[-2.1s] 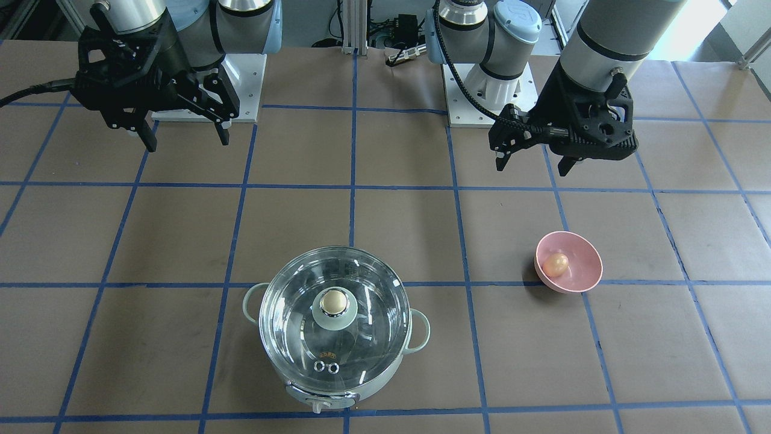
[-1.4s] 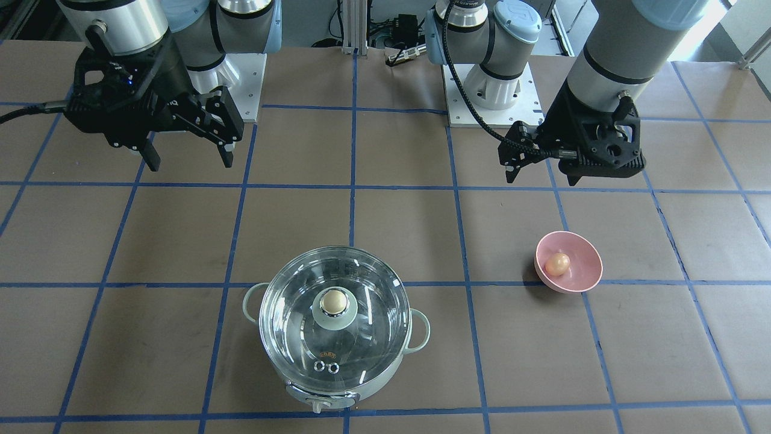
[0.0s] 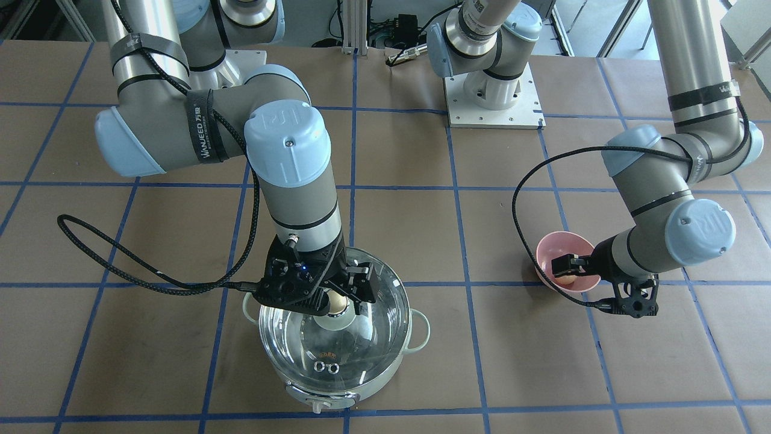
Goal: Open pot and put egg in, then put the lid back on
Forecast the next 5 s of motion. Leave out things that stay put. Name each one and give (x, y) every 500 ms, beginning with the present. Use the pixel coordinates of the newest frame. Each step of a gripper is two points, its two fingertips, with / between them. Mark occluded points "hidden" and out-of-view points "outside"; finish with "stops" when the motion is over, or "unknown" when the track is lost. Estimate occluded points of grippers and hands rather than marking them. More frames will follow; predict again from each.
glass pot lid: (335, 318) (335, 318) (331, 315) (327, 312) (279, 300) (191, 280) (107, 260) (100, 246) (93, 233) (74, 226) (54, 225)
brown egg: (564, 275) (560, 272) (560, 273) (560, 273) (564, 272) (572, 270) (577, 268) (511, 283) (446, 298) (381, 312) (339, 320)
robot's left gripper: (604, 273)/(561, 272) (596, 271)/(555, 268) (592, 268)/(552, 265) (588, 270)/(549, 267) (578, 271)/(554, 268) (576, 271)/(556, 269) (594, 265)/(571, 263) (562, 273)/(535, 271) (464, 307)/(435, 300) (362, 314)/(338, 304) (356, 326)/(333, 316)
robot's right gripper: (356, 314)/(302, 304) (357, 318)/(306, 308) (348, 318)/(319, 312) (340, 306)/(310, 302) (271, 292)/(238, 291) (187, 280)/(151, 281) (121, 254)/(83, 258) (114, 231)/(76, 235) (101, 220)/(64, 224) (76, 221)/(39, 225) (60, 216)/(23, 220)

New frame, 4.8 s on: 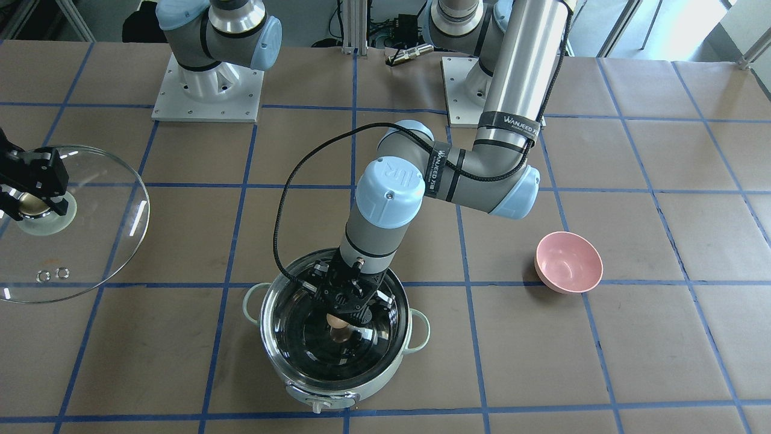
glass pot lid: (54, 224) (55, 226) (60, 227) (70, 227) (108, 237) (221, 275) (290, 301) (323, 315) (331, 316) (333, 314) (336, 311)
brown egg: (339, 319) (339, 321) (335, 316) (328, 304) (322, 295) stops
robot's left gripper: (356, 324)/(333, 314) (357, 327)/(333, 317) (364, 324)/(319, 308) (373, 281)/(322, 264) (442, 205)/(388, 194) (507, 161)/(452, 155) (528, 153)/(472, 150) (529, 153)/(472, 150) (533, 151)/(476, 149) (538, 143)/(480, 141) (538, 142)/(480, 140)
robot's right gripper: (62, 217)/(25, 221) (58, 216)/(20, 220) (64, 218)/(27, 223) (70, 218)/(33, 222) (136, 230)/(100, 231) (244, 267)/(210, 265) (321, 295)/(290, 291) (340, 314)/(311, 309) (341, 316)/(313, 309) (348, 310)/(320, 304) (349, 310)/(321, 304)

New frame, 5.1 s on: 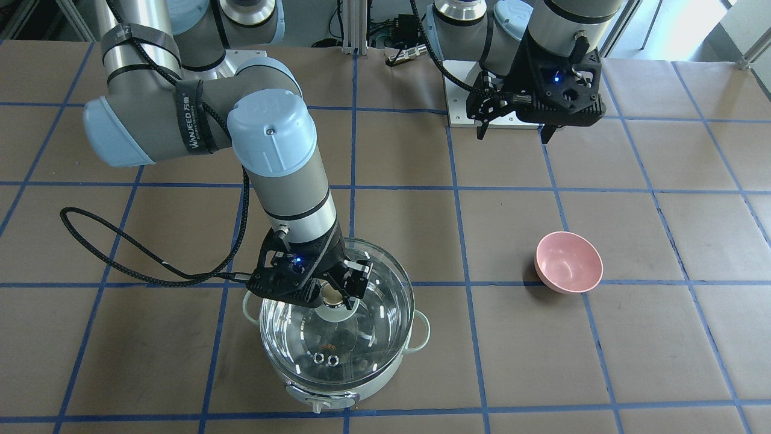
robot's right gripper: (349, 310)/(321, 304) (348, 310)/(320, 304) (348, 310)/(320, 304) (347, 310)/(320, 304) (348, 311)/(320, 305) (347, 311)/(320, 305) (357, 310)/(309, 300) (314, 299)/(257, 293) (197, 209)/(129, 210) (170, 135)/(98, 136) (175, 136)/(104, 137)

